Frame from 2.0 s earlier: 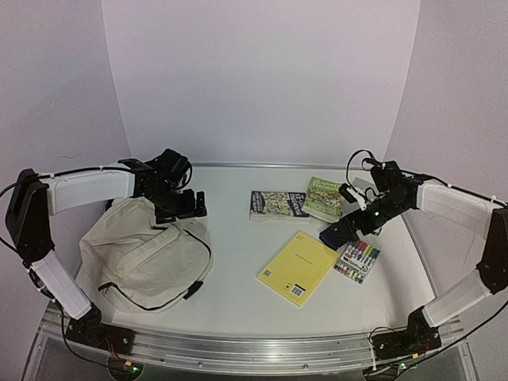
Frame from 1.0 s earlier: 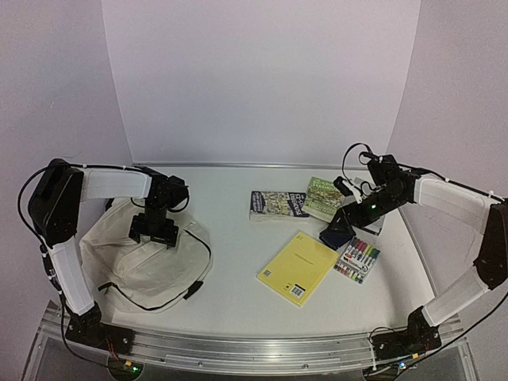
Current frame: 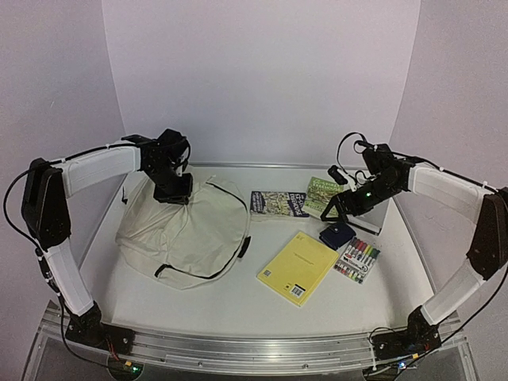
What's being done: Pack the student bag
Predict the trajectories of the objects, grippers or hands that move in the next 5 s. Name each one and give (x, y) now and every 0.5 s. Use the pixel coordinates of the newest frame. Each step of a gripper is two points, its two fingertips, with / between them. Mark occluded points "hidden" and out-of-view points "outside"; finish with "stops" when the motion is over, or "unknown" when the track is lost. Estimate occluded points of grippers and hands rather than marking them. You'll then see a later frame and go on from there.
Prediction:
cream backpack: (185, 230) (205, 219) (208, 225) stops
robot's left gripper: (186, 203)/(187, 203) (207, 188)/(208, 187) (197, 196)/(219, 185) (160, 233)/(183, 214) (137, 244)/(159, 219) (133, 248)/(154, 222) (132, 251)/(152, 225) (132, 251)/(153, 225) (132, 253)/(152, 227) (133, 254)/(153, 228) (136, 254)/(156, 229)
robot's right gripper: (322, 218)/(339, 212) (320, 213)/(337, 209) (295, 209)/(313, 201) (216, 244)/(237, 228) (187, 254)/(203, 246) (189, 258)/(202, 253) (193, 261)/(202, 257) (197, 262)/(203, 260) (193, 265)/(198, 263) (199, 260)/(199, 260) (198, 265)/(198, 264)

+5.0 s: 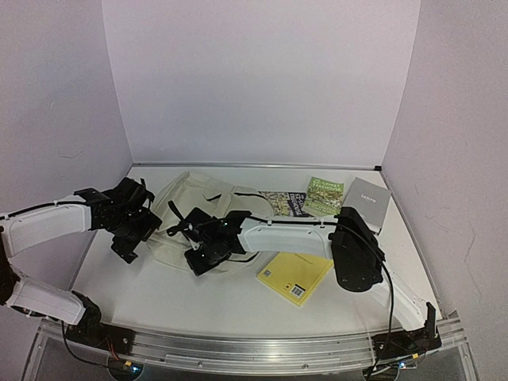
cream backpack: (208, 225) (208, 225) (208, 225) (205, 226) (199, 226) (197, 225) (195, 226) stops
robot's left gripper: (136, 254)/(156, 229) (149, 265)/(168, 241) (161, 261)/(175, 243) (163, 255)/(165, 251) (148, 251)/(150, 248) (139, 237)/(153, 223) (143, 254)/(159, 233) (151, 272)/(163, 254) (161, 271)/(165, 263) (150, 262)/(150, 262) (142, 250)/(142, 250)
robot's right gripper: (198, 265)/(198, 264) (198, 262)/(198, 262) (203, 266)/(203, 266) (211, 262)/(211, 262) (231, 271)/(231, 271) (204, 265)/(204, 265) (194, 272)/(194, 272) (194, 270)/(194, 270) (200, 271)/(200, 271) (232, 266)/(232, 266) (236, 263)/(236, 263)

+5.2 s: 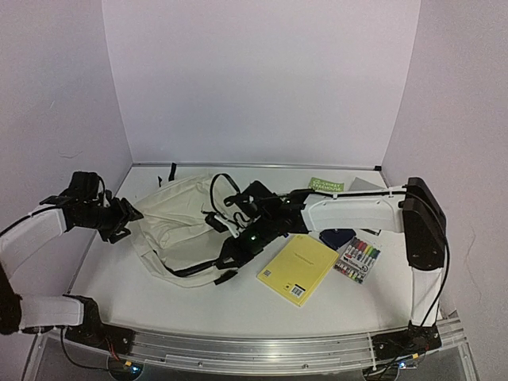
cream backpack: (194, 230) (192, 232) (192, 232) (193, 232) (193, 232) (190, 237) (190, 237) (190, 237) (190, 237) (190, 242) (191, 249)
robot's left gripper: (129, 231)/(142, 216) (151, 234)/(168, 224) (189, 255)/(208, 261) (205, 258)/(215, 263) (199, 263)/(205, 266) (181, 259)/(182, 260) (193, 238)/(213, 253) (228, 249)/(242, 266) (227, 254)/(238, 268) (222, 265)/(223, 266) (220, 276)/(221, 277)
robot's right gripper: (220, 265)/(220, 265) (223, 256)/(223, 256) (226, 257)/(226, 257) (234, 259)/(234, 259) (236, 257)/(236, 257) (262, 243)/(262, 243) (250, 252)/(250, 252) (251, 251)/(251, 251) (254, 251)/(254, 251) (256, 248)/(256, 248) (250, 247)/(250, 247)

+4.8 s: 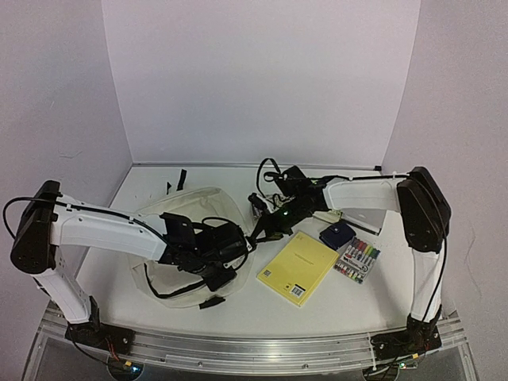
robot's left gripper: (222, 271)/(223, 272) (211, 273)/(221, 288) (226, 267)/(237, 280) (234, 279)/(234, 280) (229, 282)/(229, 283) (228, 287)/(229, 287) (224, 279)/(225, 279) (222, 249)/(228, 254) (202, 258)/(218, 274) (190, 269)/(204, 286) (188, 279)/(199, 292)
robot's right gripper: (252, 241)/(252, 241) (250, 253)/(250, 253) (250, 257)/(250, 257) (249, 256)/(249, 256) (247, 250)/(247, 250) (249, 239)/(249, 239) (244, 230)/(244, 230) (257, 204)/(275, 200) (267, 203)/(290, 197) (268, 211)/(291, 205) (268, 211)/(291, 206)

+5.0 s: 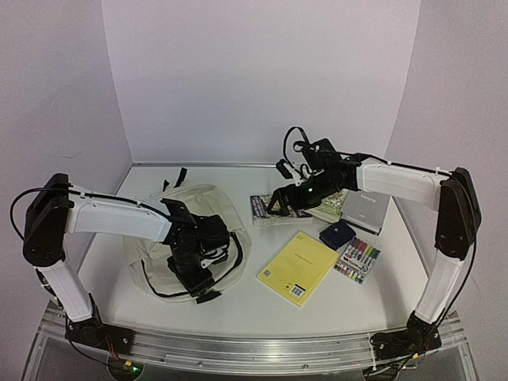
cream backpack: (187, 243) (186, 240) (183, 238) (178, 233) (173, 228) (169, 223) (173, 219) stops
robot's left gripper: (187, 278)/(201, 295) (186, 257)/(186, 257) (167, 214)/(168, 214) (142, 209)/(158, 209) (125, 210)/(142, 213) (162, 215)/(163, 215) (159, 201)/(163, 201) (133, 209)/(154, 212) (124, 202)/(148, 204) (115, 213)/(135, 219) (120, 209)/(143, 212)
robot's right gripper: (268, 211)/(291, 206) (270, 211)/(292, 206) (272, 211)/(294, 205) (273, 213)/(296, 207) (274, 217)/(296, 211) (275, 218)/(297, 211) (275, 218)/(297, 212) (275, 219)/(297, 213) (272, 215)/(293, 210) (265, 220)/(285, 215) (265, 221)/(284, 216)

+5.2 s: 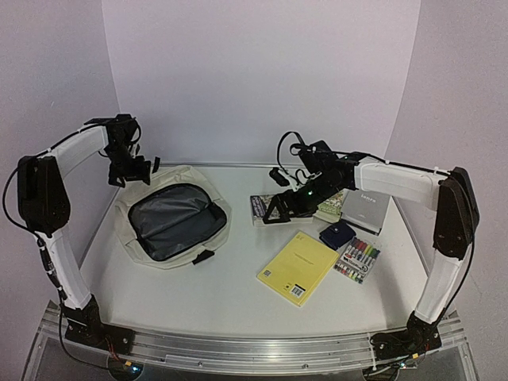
grey hardcover book: (366, 206) (366, 206) (366, 206) (366, 206) (366, 206) (366, 204) (365, 195) (341, 187) (313, 191) (305, 194) (297, 198)
robot's left gripper: (125, 186)/(149, 184) (165, 176)/(187, 171) (204, 193)/(225, 190) (204, 191)/(226, 187) (203, 186)/(224, 182) (203, 186)/(224, 181) (203, 186)/(224, 181) (204, 185)/(225, 180) (215, 194)/(235, 186) (234, 202)/(250, 193) (250, 202)/(265, 194)
robot's right gripper: (265, 221)/(285, 216) (281, 207)/(302, 204) (349, 201)/(372, 199) (343, 214)/(359, 202) (345, 218)/(357, 206) (347, 212)/(351, 207) (352, 199)/(352, 199) (338, 183)/(338, 183) (281, 208)/(287, 203) (313, 184)/(336, 181) (306, 205)/(325, 218)

